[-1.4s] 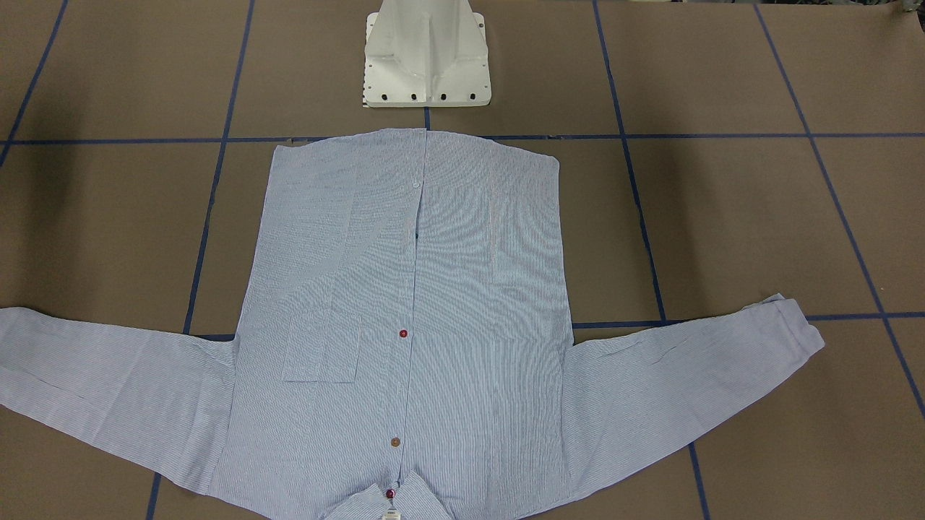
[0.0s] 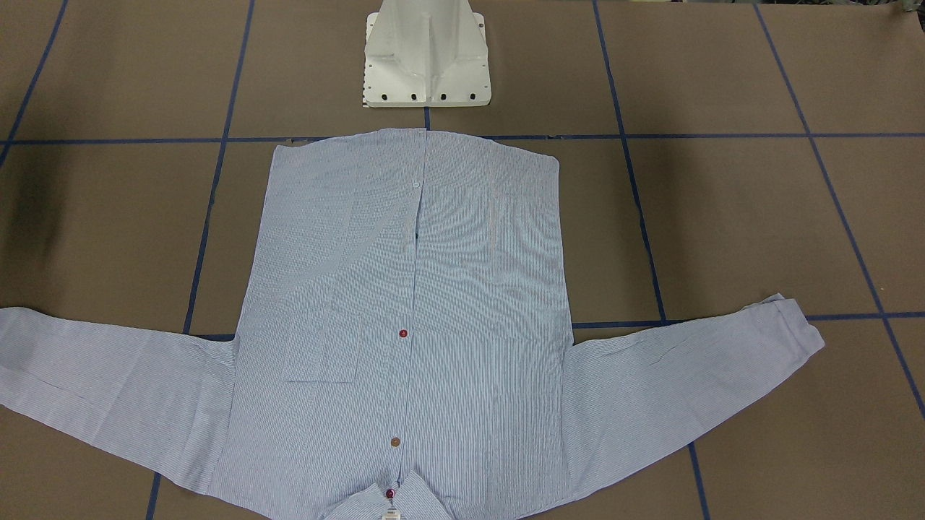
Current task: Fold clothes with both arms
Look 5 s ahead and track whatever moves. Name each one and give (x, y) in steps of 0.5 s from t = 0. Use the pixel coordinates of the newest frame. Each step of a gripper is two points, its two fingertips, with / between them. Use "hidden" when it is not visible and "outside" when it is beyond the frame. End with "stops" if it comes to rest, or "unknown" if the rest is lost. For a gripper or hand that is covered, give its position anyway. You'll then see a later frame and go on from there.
robot's right gripper: outside outside (6, 314)/outside (15, 312)/outside (13, 312)/outside (8, 317)/outside (2, 317)/outside outside outside outside (17, 350)/(16, 350)

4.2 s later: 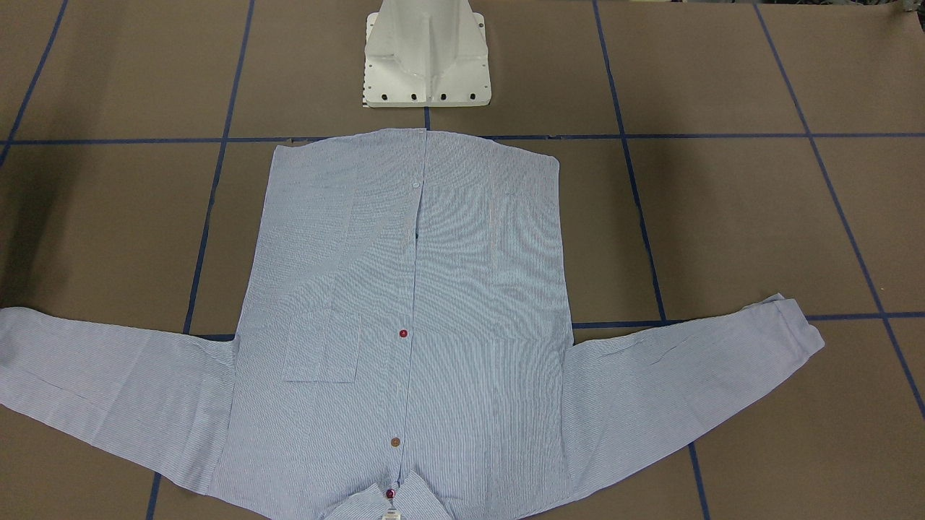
light blue striped shirt: (405, 348) (409, 347) (413, 347) (428, 346) (438, 345) stops
robot's left gripper: outside outside outside outside outside outside outside outside (897, 255)/(856, 255) (831, 291)/(800, 295) (799, 300)/(775, 302)
robot's right gripper: outside outside (67, 355)/(67, 355) (279, 352)/(278, 352) (456, 340)/(455, 340) (489, 335)/(489, 335) (517, 334)/(491, 334) (523, 320)/(466, 318) (399, 302)/(349, 300) (319, 296)/(272, 293) (299, 299)/(251, 297)

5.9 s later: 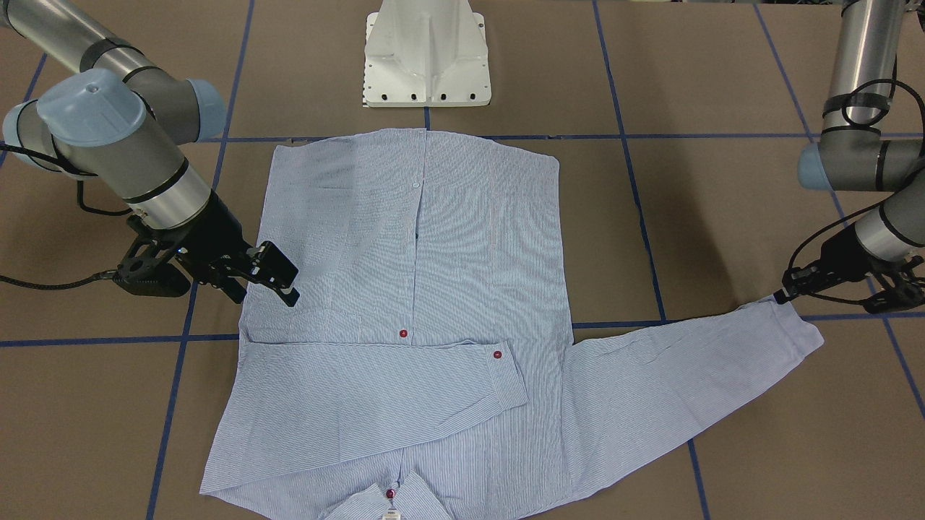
light blue striped shirt: (445, 342) (436, 341) (426, 340) (415, 337) (404, 333) stops
robot's left gripper: (777, 301)/(777, 301) (746, 315)/(746, 315) (587, 329)/(586, 329) (399, 299)/(399, 299) (347, 277)/(346, 277) (338, 281)/(313, 282) (403, 238)/(352, 232) (523, 203)/(475, 188) (573, 193)/(527, 177) (581, 186)/(535, 170) (583, 184)/(536, 168)
robot's right gripper: (294, 303)/(245, 300) (263, 309)/(216, 305) (174, 308)/(127, 303) (130, 306)/(84, 300) (121, 311)/(75, 303) (121, 310)/(75, 302) (186, 283)/(144, 274) (288, 209)/(251, 198) (309, 161)/(277, 143) (294, 168)/(266, 149) (294, 164)/(270, 147)

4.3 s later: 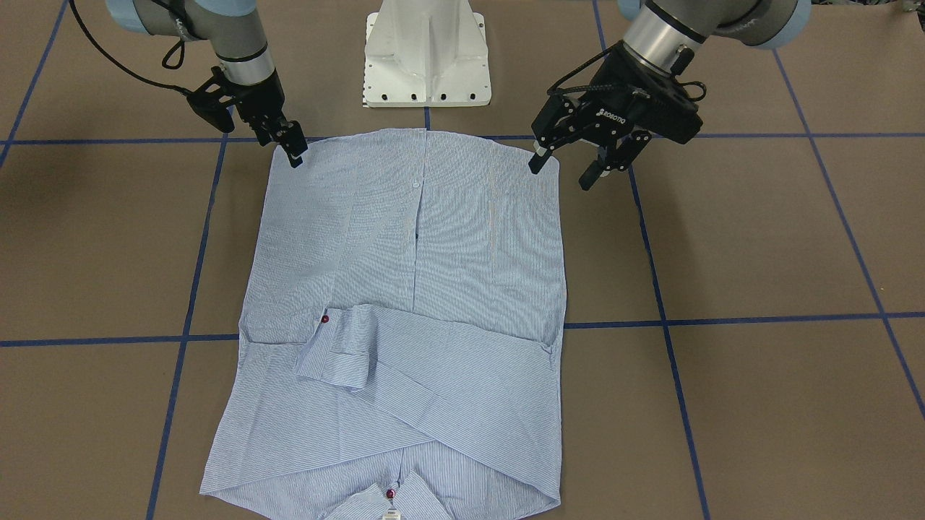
robot's left gripper: (580, 189)/(534, 173) (583, 185)/(536, 168) (582, 184)/(535, 168) (583, 184)/(535, 168) (583, 184)/(536, 168) (583, 184)/(536, 168) (583, 175)/(538, 165) (587, 157)/(545, 158) (575, 155)/(537, 161) (568, 158)/(535, 165) (566, 160)/(536, 166)
robot's right gripper: (297, 166)/(268, 146) (293, 167)/(267, 149) (295, 160)/(272, 142) (293, 158)/(272, 142) (290, 157)/(273, 144) (285, 151)/(282, 149) (287, 144)/(287, 144) stops

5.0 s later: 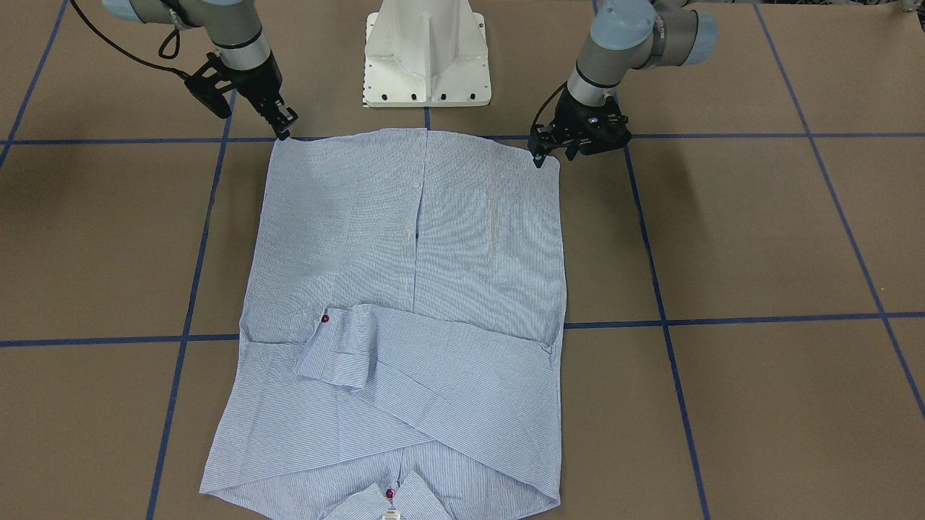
light blue striped shirt: (400, 332) (400, 332) (400, 332) (400, 332) (400, 332) (402, 324) (407, 304) (409, 302) (410, 309) (410, 316) (410, 346)
robot's left gripper: (566, 160)/(536, 166) (562, 161)/(537, 166) (561, 161)/(538, 166) (559, 163)/(542, 167) (556, 164)/(545, 167) (546, 157)/(546, 157) (531, 110)/(530, 110) (526, 96)/(526, 96) (549, 116)/(549, 116) (574, 147)/(574, 147) (586, 219)/(586, 219)
robot's right gripper: (285, 139)/(285, 139) (284, 139)/(284, 139) (284, 140)/(284, 139) (283, 140)/(283, 140) (282, 140)/(282, 140) (282, 140)/(281, 140) (273, 132)/(273, 132) (274, 124)/(273, 123) (257, 143)/(257, 143) (227, 159)/(227, 159) (231, 225)/(230, 225)

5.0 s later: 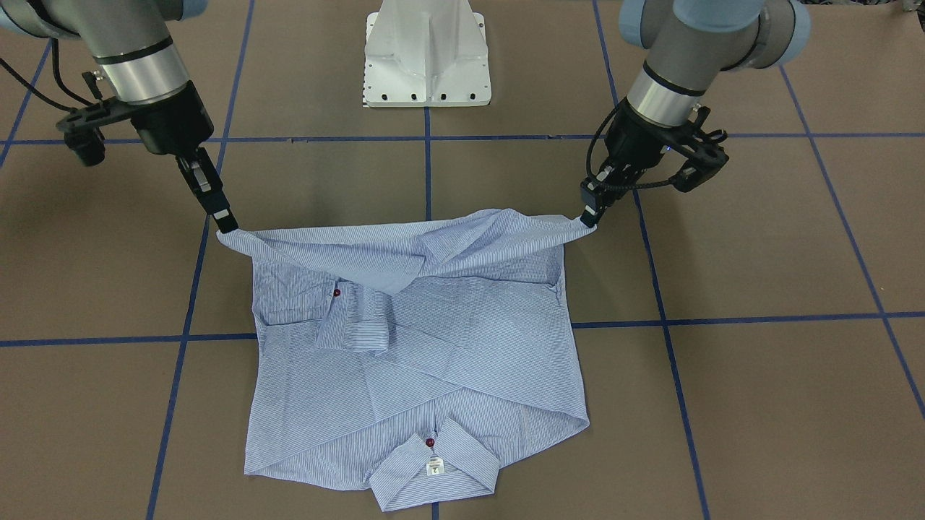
light blue striped shirt: (410, 348) (410, 358) (410, 363) stops
robot's left gripper: (587, 222)/(586, 222) (592, 291)/(591, 292) (593, 353)/(593, 353) (601, 373)/(601, 373) (600, 382)/(600, 382) (601, 389)/(599, 390) (624, 397)/(613, 403) (631, 387)/(620, 393) (632, 383)/(622, 389) (634, 382)/(624, 388) (641, 377)/(630, 383)
robot's right gripper: (231, 229)/(231, 229) (228, 303)/(228, 302) (234, 364)/(234, 364) (230, 396)/(230, 396) (223, 412)/(223, 411) (222, 416)/(222, 416) (228, 430)/(223, 417) (242, 409)/(230, 380) (256, 302)/(244, 280) (260, 283)/(249, 262) (261, 284)/(252, 267)

